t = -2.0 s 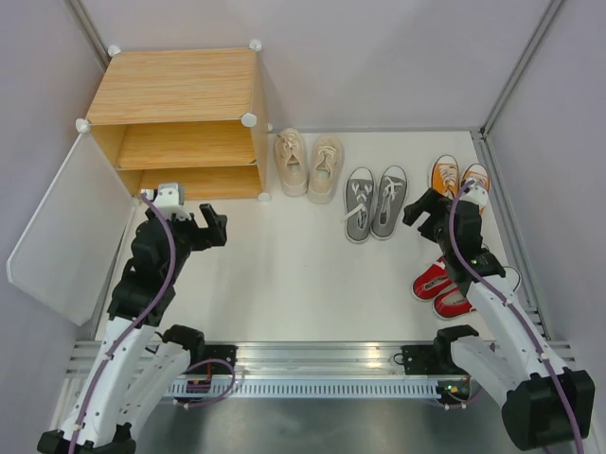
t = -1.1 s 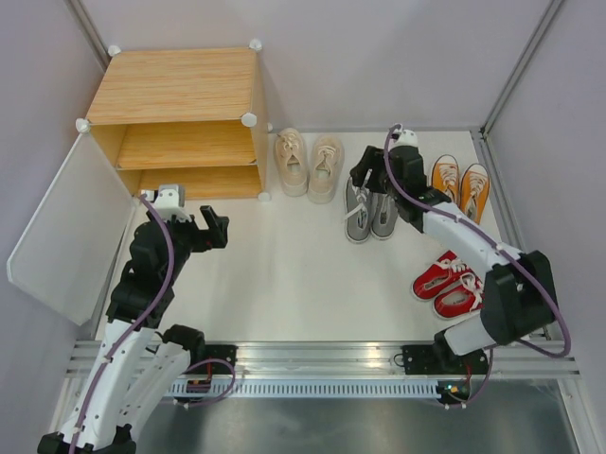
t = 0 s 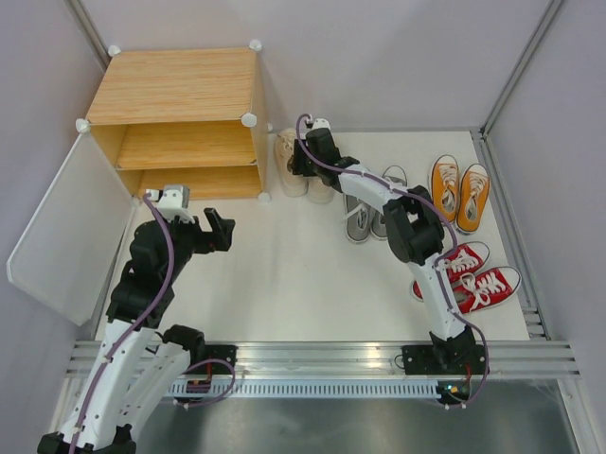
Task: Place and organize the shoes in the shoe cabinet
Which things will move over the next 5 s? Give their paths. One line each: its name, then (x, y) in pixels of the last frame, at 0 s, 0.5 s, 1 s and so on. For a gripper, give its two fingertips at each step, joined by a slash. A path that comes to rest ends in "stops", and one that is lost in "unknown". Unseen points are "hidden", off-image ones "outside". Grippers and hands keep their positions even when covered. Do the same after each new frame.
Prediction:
beige sneaker: (291, 163) (288, 166) (299, 209) (291, 249) (293, 250) (293, 250) (293, 250) (289, 256) (283, 260) stops
robot's left gripper: (200, 219)/(233, 220) (201, 219)/(234, 221) (202, 220)/(235, 221) (204, 221)/(236, 222) (236, 238)/(265, 236) (263, 267)/(292, 267) (274, 263)/(299, 261) (271, 265)/(271, 265) (244, 261)/(274, 263) (256, 260)/(287, 265) (261, 270)/(291, 277)
robot's right gripper: (294, 166)/(308, 165) (303, 169)/(303, 169) (313, 204)/(313, 204) (276, 262)/(292, 259) (327, 241)/(349, 241) (359, 249)/(382, 251) (363, 254)/(386, 255) (362, 254)/(385, 255) stops

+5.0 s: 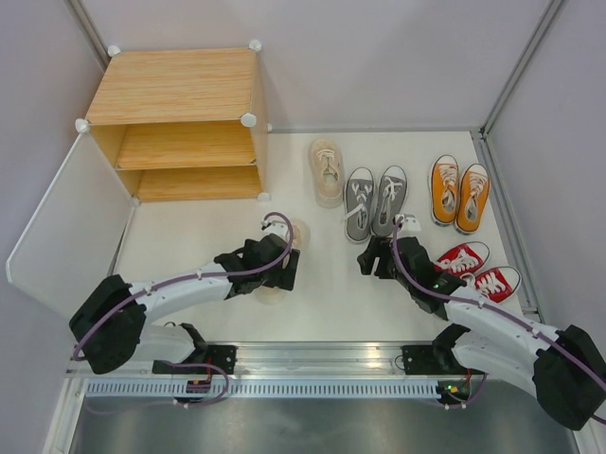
beige sneaker: (282, 260) (282, 260) (281, 261) (269, 256) (240, 231) (190, 204) (162, 174) (147, 156) (141, 153) (140, 149) (140, 145)
robot's left gripper: (261, 270)/(291, 277) (262, 272)/(288, 278) (263, 271)/(288, 278) (250, 265)/(276, 272) (217, 241)/(246, 242) (170, 225)/(200, 222) (139, 191)/(169, 186) (130, 175)/(159, 170) (122, 167)/(150, 163) (122, 160)/(149, 157) (121, 159)/(148, 155)

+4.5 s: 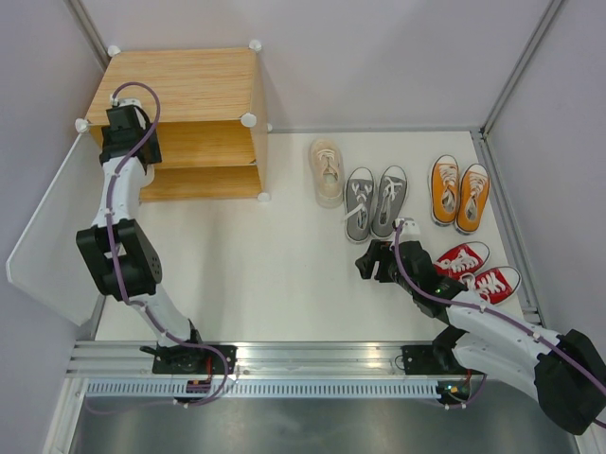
beige sneaker: (140, 149) (140, 144) (141, 145) (144, 156) (147, 164) (147, 168) (147, 168) (147, 167) stops
wooden shoe cabinet: (178, 124) (178, 124) (177, 124) (179, 129) (181, 134) stops
robot's left gripper: (122, 160)/(149, 157) (121, 159)/(148, 155) (117, 158)/(151, 153) (116, 158)/(150, 153) (121, 172)/(155, 165) (128, 182)/(162, 173) (128, 181)/(161, 172) (129, 182)/(161, 172) (129, 189)/(162, 179) (132, 199)/(159, 189) (146, 202)/(163, 195)

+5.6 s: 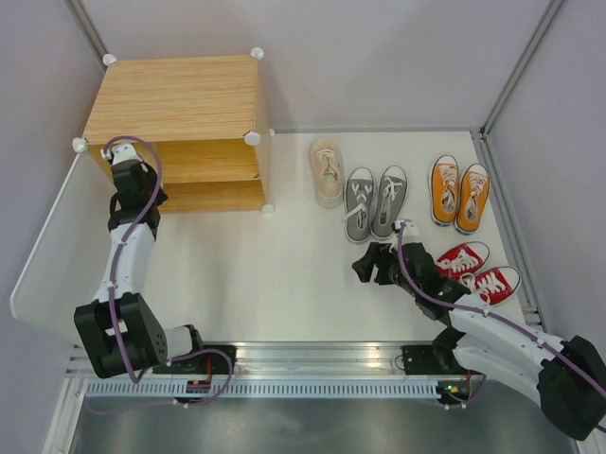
beige sneaker: (140, 166) (137, 160) (135, 154) (131, 149) (131, 149) (131, 149) (131, 145) (131, 141) (131, 138) stops
robot's left gripper: (145, 193)/(155, 189) (135, 187)/(145, 182) (129, 182)/(140, 177) (119, 175)/(131, 168) (117, 177)/(132, 169) (123, 187)/(135, 181) (122, 181)/(132, 176) (119, 174)/(129, 169) (116, 171)/(130, 164) (113, 170)/(132, 161) (108, 177)/(137, 163)

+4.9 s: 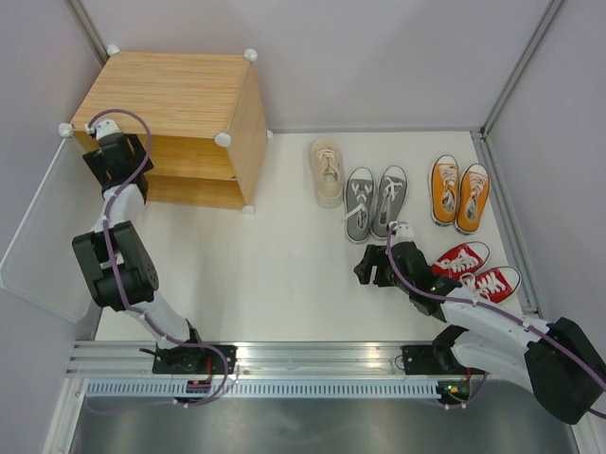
beige sneaker: (327, 172) (327, 172) (327, 172) (327, 172) (327, 172) (327, 174) (325, 194) (304, 257) (293, 272) stops
grey sneaker: (359, 204) (359, 204) (359, 204) (359, 204) (359, 204) (360, 205) (365, 212) (376, 225) stops
robot's left gripper: (108, 174)/(136, 160) (96, 179)/(125, 158) (172, 187)/(206, 176) (203, 211)/(236, 212) (204, 210)/(237, 214) (205, 210)/(239, 215) (204, 210)/(238, 216) (202, 210)/(236, 214) (203, 212)/(237, 215) (245, 238)/(273, 237) (269, 289)/(300, 289)
robot's right gripper: (355, 269)/(378, 268) (355, 268)/(378, 267) (358, 266)/(380, 265) (340, 200)/(363, 200) (321, 182)/(345, 180) (322, 183)/(337, 181) (324, 199)/(324, 199) (295, 271)/(295, 271) (278, 290)/(303, 281) (344, 269)/(371, 265) (353, 279)/(382, 276)

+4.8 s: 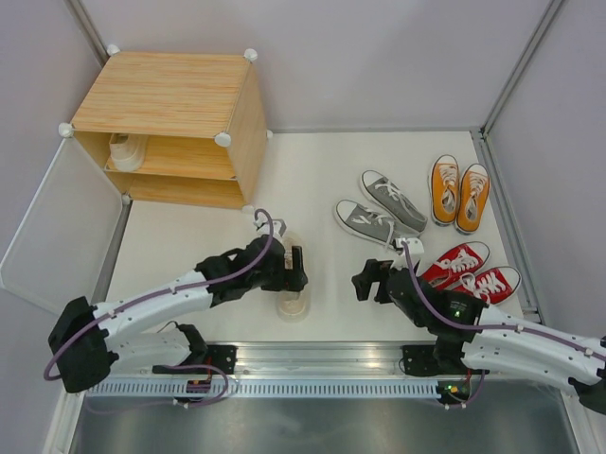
beige sneaker: (291, 275) (291, 275) (291, 275) (291, 275) (288, 276) (276, 283) (265, 288) (265, 291) (268, 290) (265, 280) (262, 270)
robot's left gripper: (275, 277)/(305, 279) (274, 303)/(305, 303) (278, 295)/(310, 293) (278, 294)/(309, 293) (279, 294)/(306, 293) (263, 293)/(291, 292) (244, 292)/(272, 291) (249, 302)/(277, 302) (252, 307)/(285, 308) (254, 304)/(282, 305) (250, 299)/(278, 300)

